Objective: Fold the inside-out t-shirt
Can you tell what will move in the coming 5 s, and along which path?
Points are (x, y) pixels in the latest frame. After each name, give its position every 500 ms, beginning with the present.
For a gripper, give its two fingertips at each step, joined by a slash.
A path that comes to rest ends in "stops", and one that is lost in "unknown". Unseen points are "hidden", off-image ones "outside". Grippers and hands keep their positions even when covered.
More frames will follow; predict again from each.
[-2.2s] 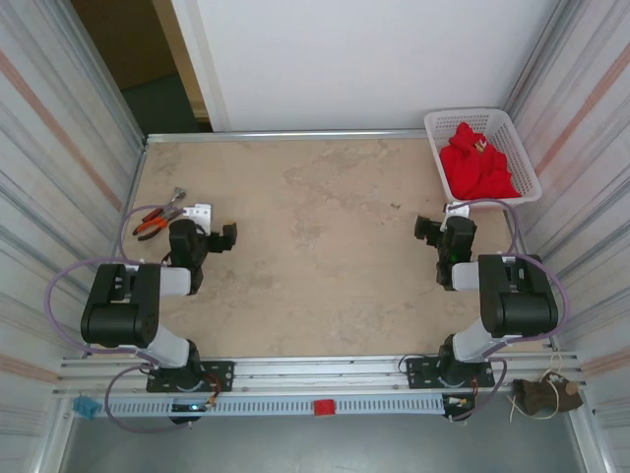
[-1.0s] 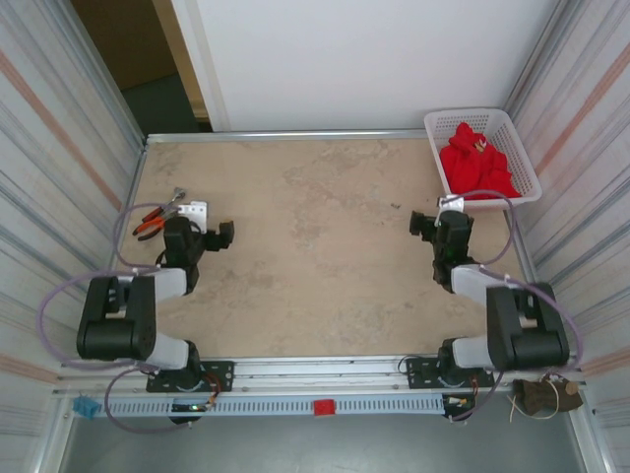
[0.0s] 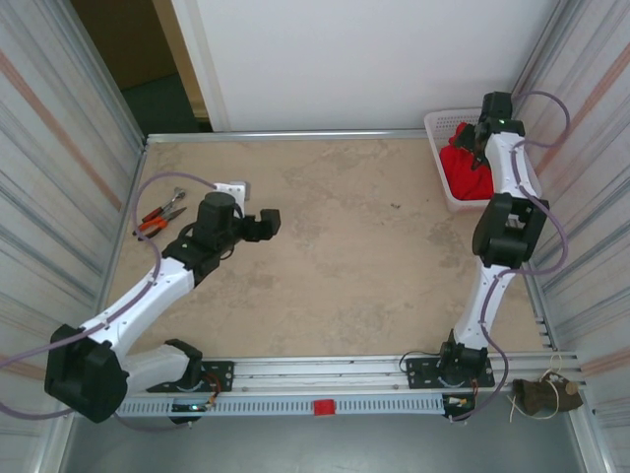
red t-shirt: (476, 168) (476, 168) (451, 116) (323, 219) (318, 255) (318, 256) (319, 249) (320, 245) (321, 243) (322, 240) (320, 247)
robot's left gripper: (241, 212)/(275, 214) (250, 223)/(282, 224) (250, 213)/(282, 213) (242, 210)/(275, 210) (234, 223)/(267, 223) (224, 279)/(257, 275) (252, 270)/(252, 270) (251, 195)/(251, 195) (271, 214)/(271, 213) (263, 222)/(263, 222) (243, 257)/(264, 250)
robot's right gripper: (464, 146)/(490, 162) (472, 154)/(472, 154) (430, 42)/(430, 42) (373, 123)/(373, 123) (357, 130)/(378, 136) (295, 298)/(321, 286) (316, 299)/(317, 298) (359, 192)/(359, 192) (372, 202)/(395, 206) (364, 266)/(386, 269) (359, 264)/(377, 267)

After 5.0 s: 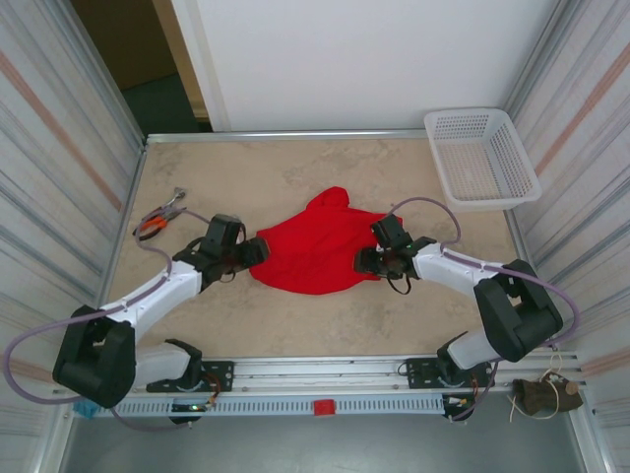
red t-shirt: (320, 247) (320, 233) (324, 198) (321, 135) (310, 200) (337, 100) (330, 156) (323, 213) (323, 214) (322, 213) (320, 218)
robot's left gripper: (243, 257)/(264, 249) (249, 265)/(266, 259) (248, 142)/(248, 142) (214, 84)/(214, 84) (224, 88)/(224, 88) (234, 56)/(234, 56) (247, 221)/(247, 221) (221, 254)/(238, 238) (225, 286)/(245, 270) (239, 270)/(239, 270) (221, 292)/(221, 292)
robot's right gripper: (359, 264)/(377, 267) (363, 255)/(363, 255) (387, 145)/(387, 145) (442, 91)/(442, 91) (410, 93)/(410, 93) (411, 41)/(411, 41) (377, 236)/(377, 236) (397, 248)/(418, 258) (384, 274)/(403, 284) (382, 273)/(382, 273) (392, 278)/(392, 278)

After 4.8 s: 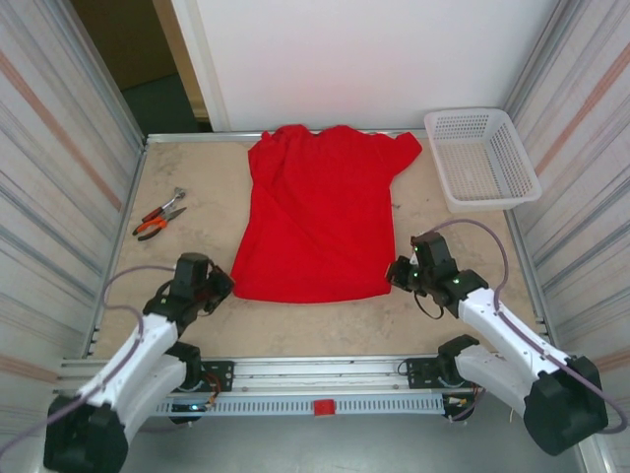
red t-shirt: (321, 213) (318, 226) (316, 231) (316, 231) (316, 231) (313, 230) (310, 228) (308, 227) (308, 227) (308, 227) (311, 222)
robot's left gripper: (230, 282)/(230, 282) (212, 310)/(219, 301) (219, 240)/(235, 226) (229, 169)/(246, 160) (237, 175)/(239, 174) (201, 176)/(202, 175) (215, 189)/(234, 182) (298, 272)/(315, 287) (321, 290)/(335, 310) (326, 300)/(326, 300) (337, 276)/(337, 277)
robot's right gripper: (389, 272)/(389, 272) (397, 283)/(397, 283) (394, 283)/(394, 283) (391, 283)/(391, 283) (390, 282)/(390, 282) (387, 280)/(387, 280) (385, 267)/(385, 267) (384, 261)/(384, 261) (383, 261)/(383, 261) (383, 260)/(383, 260) (366, 255)/(388, 266)

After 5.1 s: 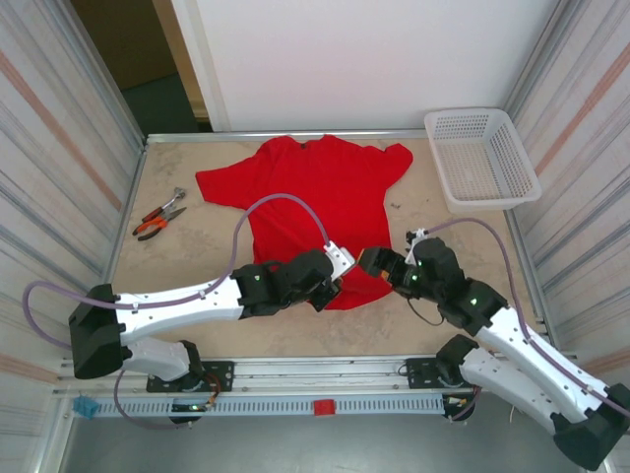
red t-shirt: (312, 221) (312, 221) (312, 221) (312, 221) (310, 223) (309, 224) (311, 222) (315, 217) (317, 221) (323, 230) (327, 233)
robot's left gripper: (337, 277)/(337, 277) (325, 273)/(325, 273) (328, 272)/(328, 272) (327, 276)/(330, 280) (314, 283)/(328, 301) (320, 280)/(336, 299) (324, 256)/(324, 256) (330, 231)/(331, 232) (328, 242)/(328, 243) (335, 237)/(335, 238) (337, 233)/(338, 234)
robot's right gripper: (360, 258)/(382, 272) (346, 271)/(363, 295) (346, 258)/(358, 286) (343, 262)/(343, 262) (345, 260)/(345, 260) (347, 260)/(347, 260) (350, 252)/(354, 265) (339, 282)/(342, 283) (316, 271)/(316, 271) (310, 270)/(310, 270) (299, 283)/(299, 283)

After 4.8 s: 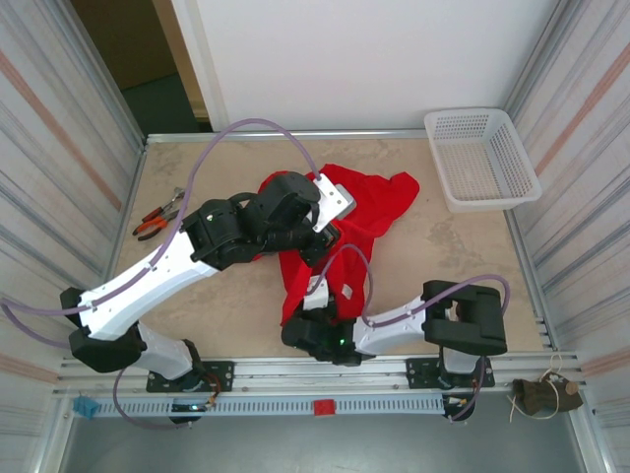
red t-shirt: (328, 233) (327, 234) (326, 235) (325, 236) (325, 237) (316, 233) (308, 234) (296, 243) (291, 240) stops
robot's left gripper: (337, 232)/(338, 233) (338, 234)/(338, 234) (338, 226)/(338, 227) (330, 240)/(330, 240) (332, 237)/(333, 237) (336, 225)/(336, 225) (332, 221)/(332, 222) (363, 213)/(363, 213) (359, 213)/(359, 214) (338, 198)/(339, 198) (299, 174)/(300, 174)
robot's right gripper: (305, 283)/(305, 283) (322, 271)/(322, 271) (329, 250)/(329, 250) (337, 249)/(337, 249) (320, 249)/(320, 249) (324, 238)/(324, 238) (312, 240)/(324, 242) (297, 232)/(318, 235) (287, 226)/(314, 229) (307, 228)/(307, 228) (303, 237)/(303, 237)

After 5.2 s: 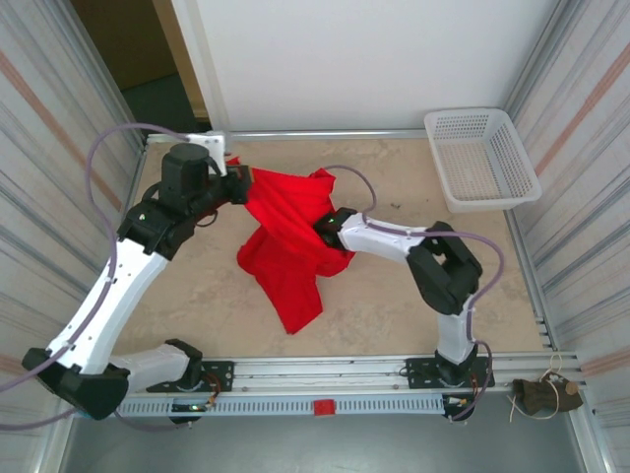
red t-shirt: (293, 237) (317, 222) (341, 207) (343, 202) (342, 200) (340, 196) (338, 191) (328, 196) (336, 198) (337, 203) (326, 209)
robot's left gripper: (249, 171)/(250, 171) (230, 186)/(231, 185) (231, 187)/(256, 184) (329, 215)/(355, 231) (352, 240)/(355, 242) (277, 205)/(307, 218) (298, 173)/(330, 186) (287, 163)/(310, 166) (296, 173)/(323, 179) (327, 168)/(327, 168) (317, 153)/(318, 153)
robot's right gripper: (299, 238)/(299, 238) (304, 194)/(304, 194) (324, 161)/(324, 161) (327, 146)/(327, 146) (339, 144)/(339, 144) (343, 133)/(343, 133) (339, 131)/(339, 131) (328, 143)/(328, 143) (334, 141)/(334, 141) (375, 147)/(375, 147) (368, 179)/(380, 186)

